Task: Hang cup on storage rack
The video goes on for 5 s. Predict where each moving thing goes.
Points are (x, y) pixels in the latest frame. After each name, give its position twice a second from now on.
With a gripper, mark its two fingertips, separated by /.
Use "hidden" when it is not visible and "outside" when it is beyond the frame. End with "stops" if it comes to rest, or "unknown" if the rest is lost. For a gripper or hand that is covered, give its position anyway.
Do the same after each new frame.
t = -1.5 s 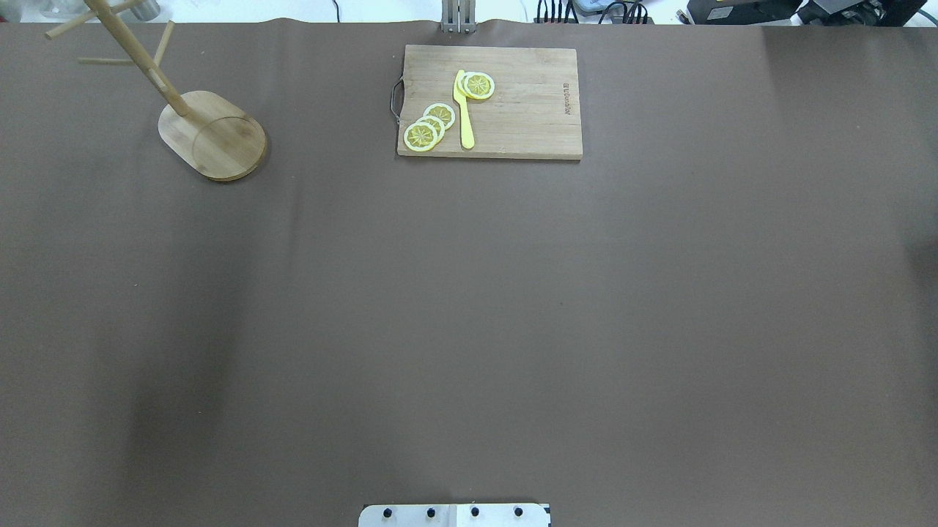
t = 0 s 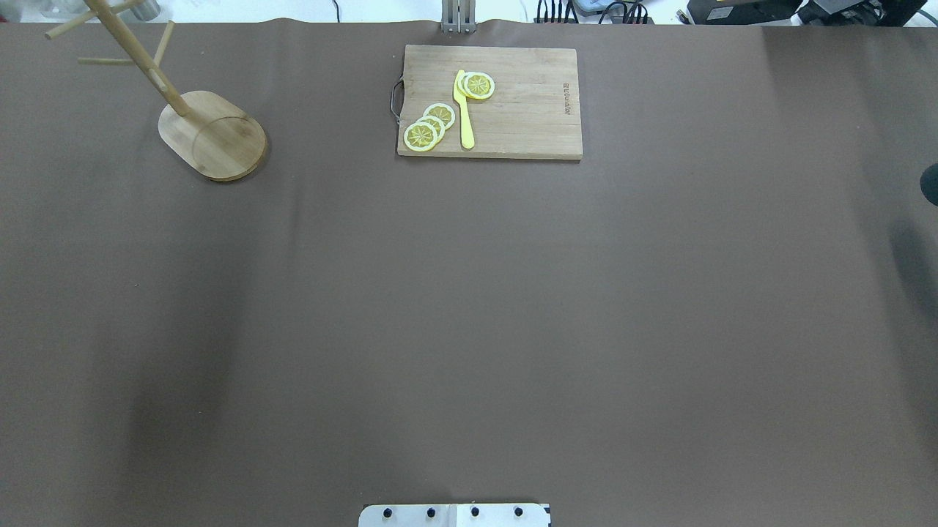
blue cup with yellow interior: (935, 184) (862, 178) (790, 171) (717, 164) (627, 195) (542, 232) (494, 256) hidden hidden (447, 274) (447, 274)
robot's right gripper: outside outside (866, 141)/(868, 143) (757, 171)/(759, 173) (646, 209)/(648, 210) (562, 241)/(563, 243) (490, 276)/(491, 278) (459, 286)/(460, 288) (454, 285)/(454, 287) (452, 264)/(469, 296) (507, 234)/(546, 280)

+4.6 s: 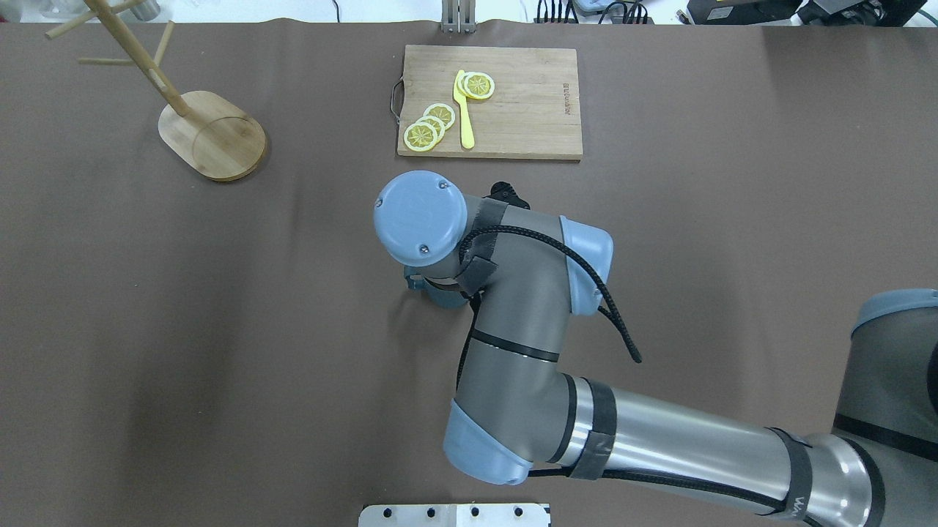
robot's left gripper: outside outside outside outside outside/(34, 191) (136, 191)/(177, 220) (227, 231)/(268, 261) (294, 265)/(336, 292) (354, 272)/(396, 298) (372, 272)/(410, 296) (391, 271)/(423, 290)
robot's right gripper: (458, 257)/(482, 297) (526, 227)/(568, 270) (619, 195)/(676, 224) (752, 171)/(819, 182) (928, 157)/outside outside outside outside stops

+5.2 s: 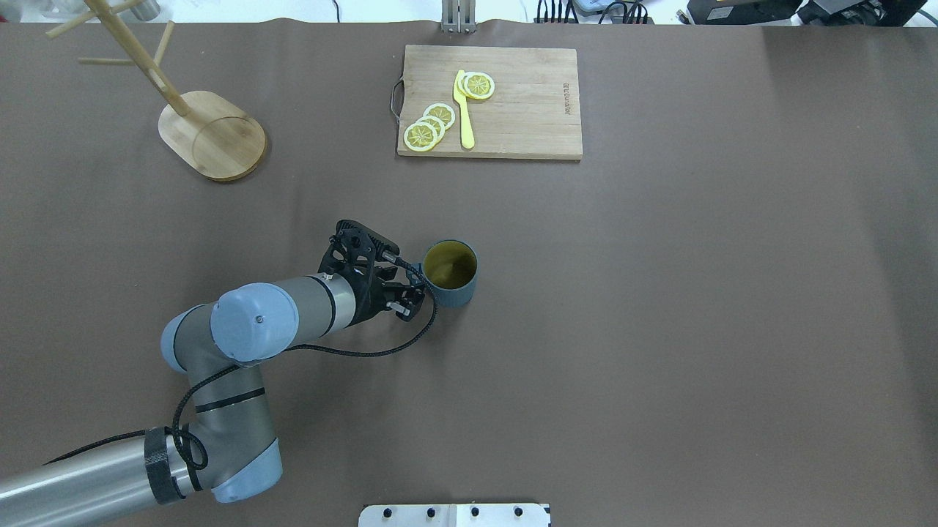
robot's left gripper: (394, 272)/(422, 289) (405, 275)/(417, 283) (406, 275)/(416, 282) (409, 275)/(414, 278) (411, 275)/(412, 275) (392, 249)/(417, 264) (376, 220)/(403, 241) (394, 214)/(415, 239) (402, 216)/(418, 243) (404, 230)/(418, 257) (407, 235)/(420, 262)

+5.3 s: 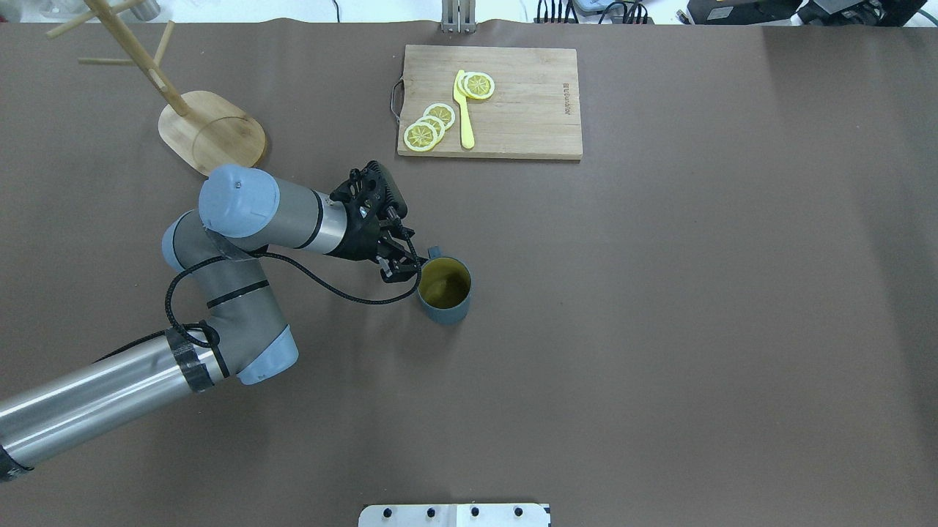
blue cup with yellow interior: (444, 288) (454, 293) (454, 296) (451, 296) (454, 292) (443, 268) (417, 233) (379, 177) (334, 125) (293, 87) (255, 52)
robot's left gripper: (412, 238)/(425, 265) (421, 248)/(433, 275) (427, 257)/(437, 281) (430, 271)/(431, 274) (432, 271)/(433, 272) (428, 251)/(429, 252) (386, 229)/(388, 229) (358, 190)/(359, 190) (324, 159)/(325, 158) (304, 126)/(303, 124) (280, 102)/(279, 99)

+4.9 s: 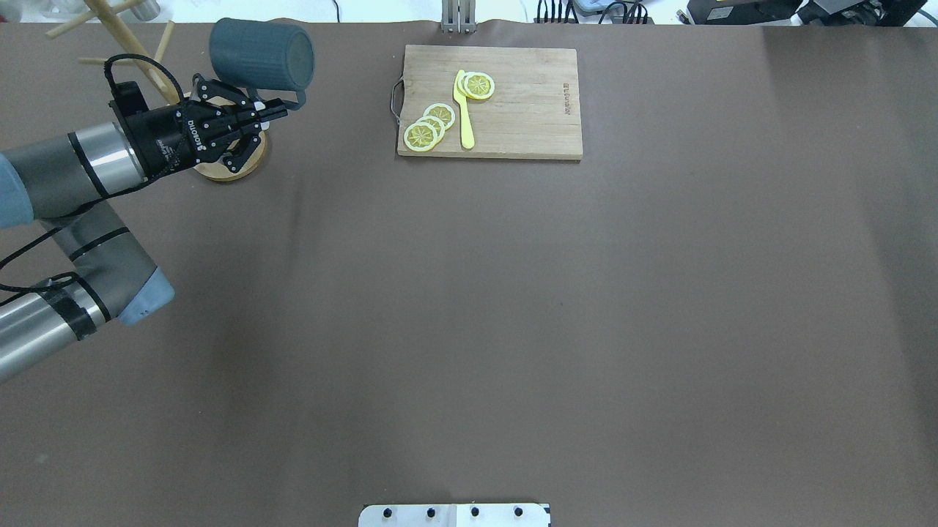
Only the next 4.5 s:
blue cup with yellow interior: (262, 57) (226, 30) (201, 9) (195, 3) (184, 1) (171, 0) (157, 4) (145, 10) (139, 16) (139, 19)
robot's left gripper: (285, 107)/(284, 105) (258, 77)/(257, 74) (238, 51)/(236, 48) (235, 40)/(234, 38) (222, 33)/(220, 31) (207, 27)/(206, 25) (195, 37)/(194, 35) (185, 49)/(183, 47) (179, 57)/(178, 55) (179, 59)/(178, 57)

